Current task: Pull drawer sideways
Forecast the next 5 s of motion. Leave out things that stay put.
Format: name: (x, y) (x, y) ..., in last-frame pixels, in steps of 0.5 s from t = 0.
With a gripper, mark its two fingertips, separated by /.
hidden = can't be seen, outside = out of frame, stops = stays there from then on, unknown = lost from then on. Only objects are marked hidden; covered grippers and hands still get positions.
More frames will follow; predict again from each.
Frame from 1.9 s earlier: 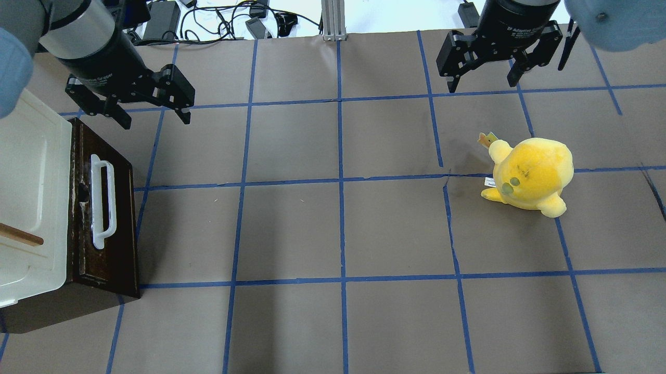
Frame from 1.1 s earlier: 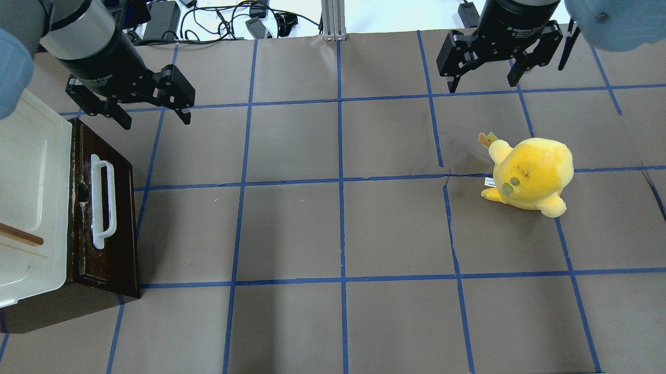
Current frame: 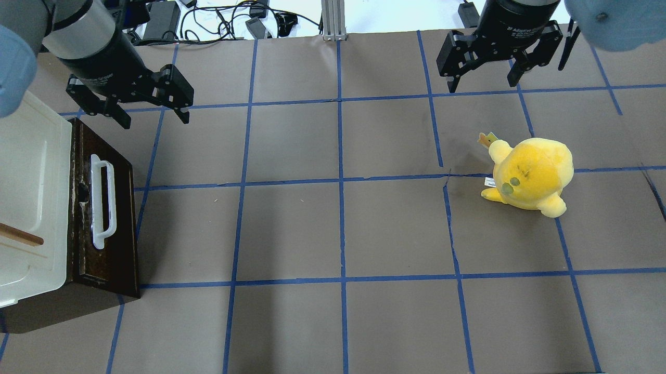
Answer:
robot's left gripper: (133, 125)/(186, 120) (132, 125)/(186, 119) (131, 134)/(184, 128) (121, 149)/(174, 143) (105, 167)/(158, 165) (103, 178)/(152, 176) (104, 183)/(149, 182) (103, 186)/(146, 186) (105, 188)/(143, 189) (106, 191)/(138, 192) (104, 194)/(135, 195)

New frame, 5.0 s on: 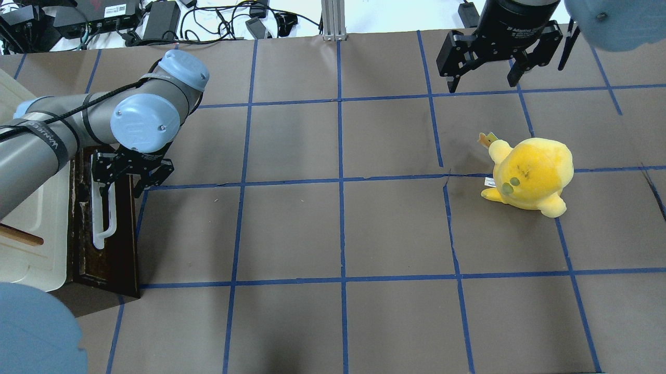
robot's left gripper: (104, 194)/(135, 195) (105, 195)/(134, 196) (105, 196)/(134, 197) (105, 196)/(134, 197) (105, 195)/(133, 197) (105, 196)/(130, 197) (104, 197)/(128, 199) (103, 198)/(126, 199) (104, 198)/(125, 199) (108, 198)/(119, 199) (108, 197)/(116, 198)

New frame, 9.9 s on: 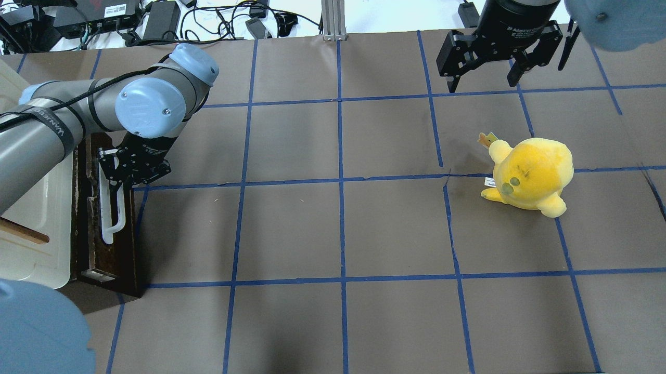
brown wooden drawer with white handle: (100, 202) (99, 203) (99, 205) (101, 204) (104, 203) (107, 202) (111, 200) (115, 198) (114, 198) (111, 200) (110, 201)
robot's left gripper: (114, 192)/(122, 193) (112, 194)/(120, 195) (115, 195)/(123, 196) (119, 194)/(127, 195) (124, 193)/(132, 193) (132, 189)/(139, 190) (140, 186)/(148, 187) (147, 182)/(154, 183) (144, 182)/(152, 183) stops

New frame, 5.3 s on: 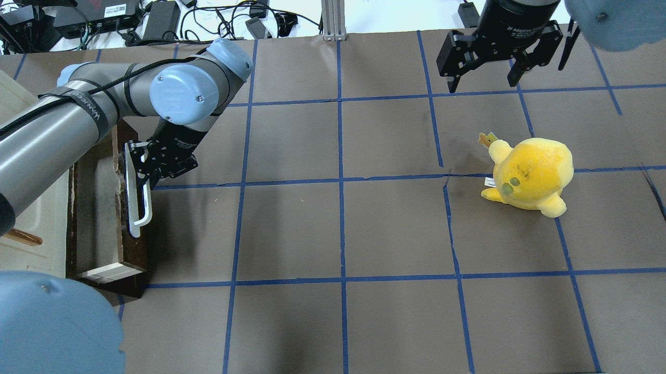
robot's left gripper: (140, 185)/(148, 186) (141, 184)/(148, 185) (144, 183)/(151, 184) (149, 181)/(156, 182) (155, 178)/(162, 179) (152, 180)/(159, 181) (149, 185)/(157, 186) (150, 184)/(158, 186) (153, 183)/(161, 184) (158, 182)/(165, 183) (157, 181)/(168, 183)

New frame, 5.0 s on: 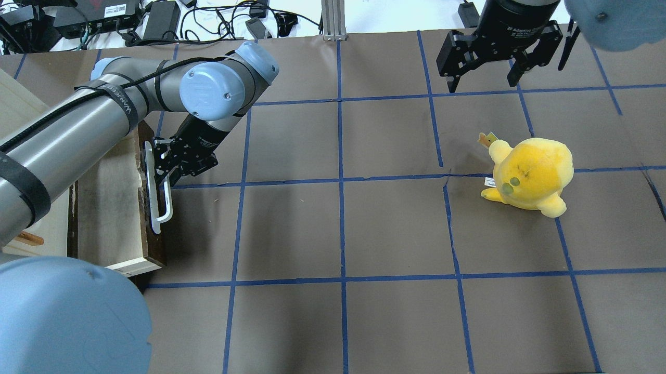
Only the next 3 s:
robot's left gripper: (157, 181)/(168, 183) (147, 162)/(186, 168) (158, 122)/(209, 125) (163, 94)/(216, 91) (125, 86)/(182, 84) (118, 101)/(175, 102) (120, 104)/(176, 102)

